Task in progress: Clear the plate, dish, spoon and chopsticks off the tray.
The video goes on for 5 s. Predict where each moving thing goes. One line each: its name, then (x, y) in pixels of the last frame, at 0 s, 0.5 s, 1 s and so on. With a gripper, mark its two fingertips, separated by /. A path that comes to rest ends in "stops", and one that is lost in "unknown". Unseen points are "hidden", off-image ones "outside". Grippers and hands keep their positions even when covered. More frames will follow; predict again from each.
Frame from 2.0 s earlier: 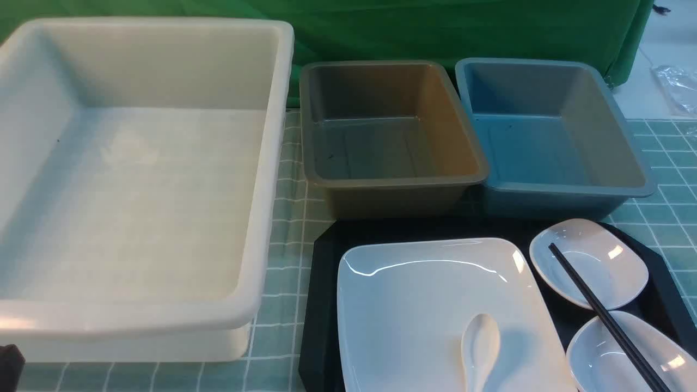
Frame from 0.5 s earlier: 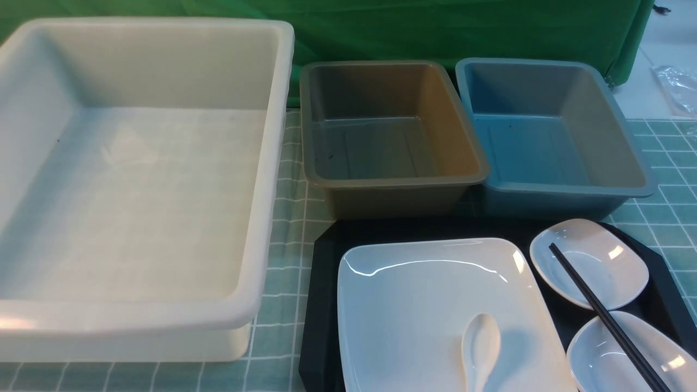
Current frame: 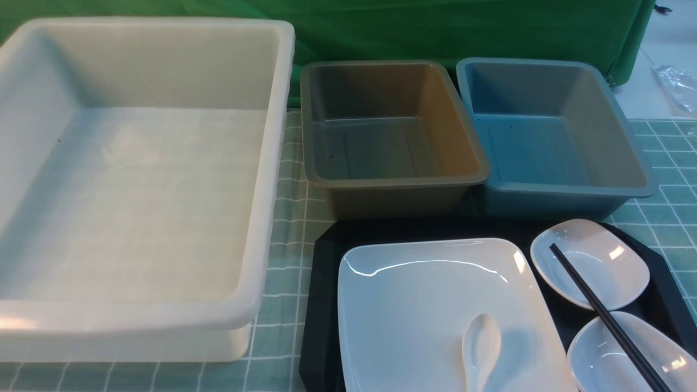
black chopsticks: (612, 321) (612, 321) (612, 321) (615, 323) (617, 324) (583, 258) (548, 191) (528, 150) stops
robot's left gripper: outside (172, 188)/(172, 188) (340, 347)/(340, 347) (356, 360)/(357, 360) (359, 353)/(359, 353) (353, 348)/(354, 349) (354, 374)/(355, 375) (354, 373)/(355, 373) (457, 363)/(457, 364) outside outside
robot's right gripper: outside outside (655, 299)/(661, 298) (609, 339)/(645, 335) (617, 357)/(628, 356) (605, 175)/(616, 174) (540, 59)/(551, 61) (556, 35)/(566, 38) (677, 186)/(680, 186) outside outside

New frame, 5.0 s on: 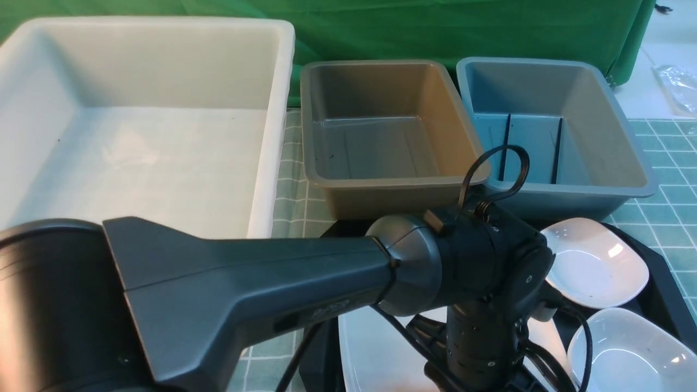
white spoon: hidden (457, 292) (407, 202) (367, 133) (369, 144) (365, 139) (370, 140) (355, 142) (360, 140) stops
large white square plate: (451, 329) (451, 329) (451, 329) (451, 329) (451, 329) (451, 329) (451, 329) (451, 329) (470, 326) (470, 324) (469, 317)
small white dish: (636, 357) (636, 357) (636, 357) (636, 357) (636, 357) (636, 357) (636, 357) (636, 357) (645, 365) (646, 375) (646, 380)
robot's left gripper: outside (466, 289)/(475, 296) (401, 50)/(409, 51) (354, 70)/(386, 71) (361, 236)/(361, 236) (338, 334)/(371, 344) (328, 389)/outside outside outside (345, 391)/outside (345, 367)/(353, 368)

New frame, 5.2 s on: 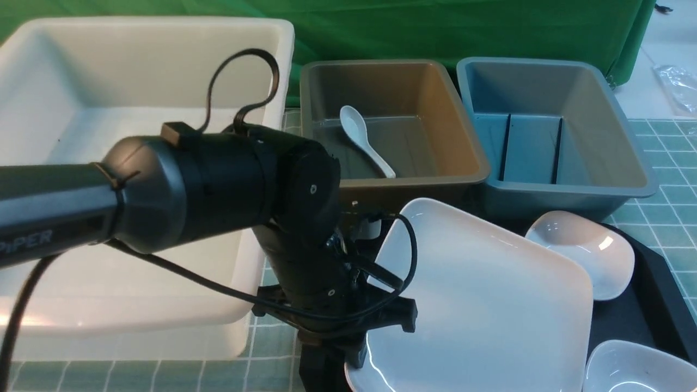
large white square plate: (470, 313) (456, 315) (463, 308) (463, 298) (451, 290) (433, 282) (407, 273) (399, 264) (394, 260) (392, 264) (386, 261)
robot's left gripper: (349, 356)/(355, 357) (346, 329)/(349, 329) (359, 318)/(361, 318) (370, 271)/(372, 271) (365, 245)/(368, 245) (353, 225)/(356, 225) (332, 204)/(335, 205) (339, 165)/(342, 166) (331, 158)/(334, 158) (331, 160)/(335, 161) (333, 141)/(336, 141)

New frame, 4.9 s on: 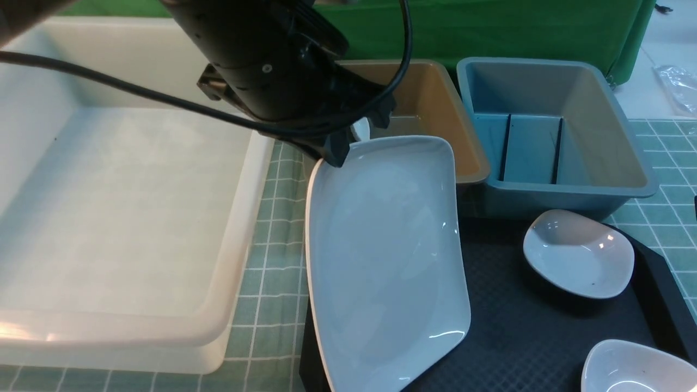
large white square plate: (386, 261) (386, 261) (386, 261) (392, 268) (427, 306) (451, 325) (460, 324) (465, 324) (468, 324) (464, 315) (447, 299)
robot's left gripper: (330, 152)/(334, 153) (324, 105)/(327, 106) (328, 90)/(332, 90) (335, 159)/(338, 159) (343, 218)/(345, 218) (342, 273)/(344, 274) (340, 304)/(342, 305) (341, 312)/(358, 315) (345, 333)/(365, 337) (342, 328)/(356, 330) (344, 269)/(346, 269)

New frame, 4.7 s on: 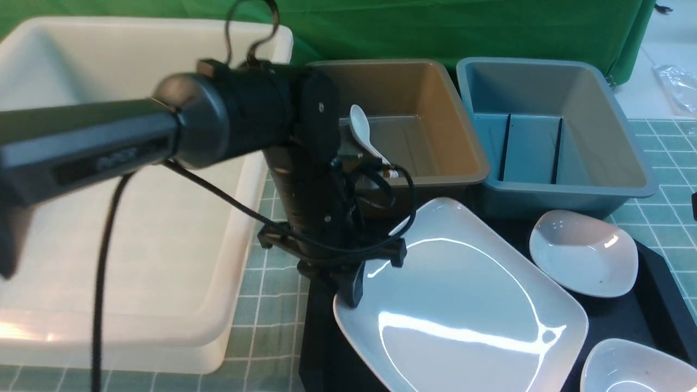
large white square plate: (460, 307) (438, 294) (417, 276) (399, 251) (378, 191) (276, 105) (145, 51) (115, 49) (157, 102) (160, 139) (163, 157)
robot's left gripper: (343, 299)/(350, 300) (340, 260)/(342, 260) (338, 205)/(340, 205) (338, 158)/(341, 158) (318, 86)/(321, 87) outside outside outside (68, 65)/(70, 64) (54, 129)/(73, 123) (61, 190)/(85, 182)

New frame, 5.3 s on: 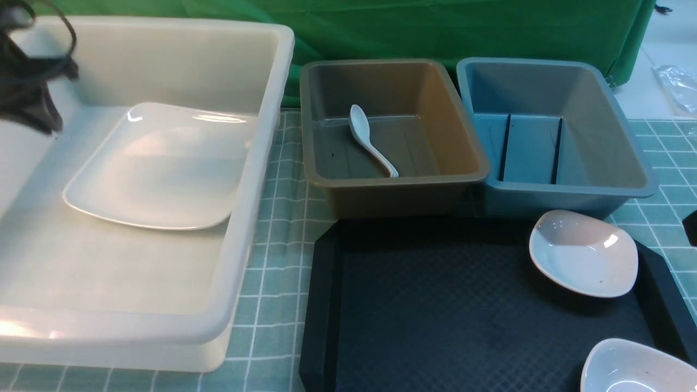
small white dish: (645, 381) (645, 381) (645, 381) (633, 376) (544, 298) (317, 87) (113, 158) (108, 212) (103, 266) (101, 277) (99, 278)
robot's left gripper: (52, 125)/(55, 125) outside (1, 94)/(1, 93) (149, 135)/(150, 135) (69, 201)/(70, 201) outside outside outside outside outside outside
robot's right gripper: (693, 228)/outside (584, 265)/(605, 250) (571, 372)/(617, 351) outside (514, 305)/(520, 303) (263, 30)/(269, 26) (96, 217)/(100, 212) (87, 271)/(92, 263) (85, 277)/(108, 241) (386, 61)/(387, 60) (560, 255)/(596, 235)

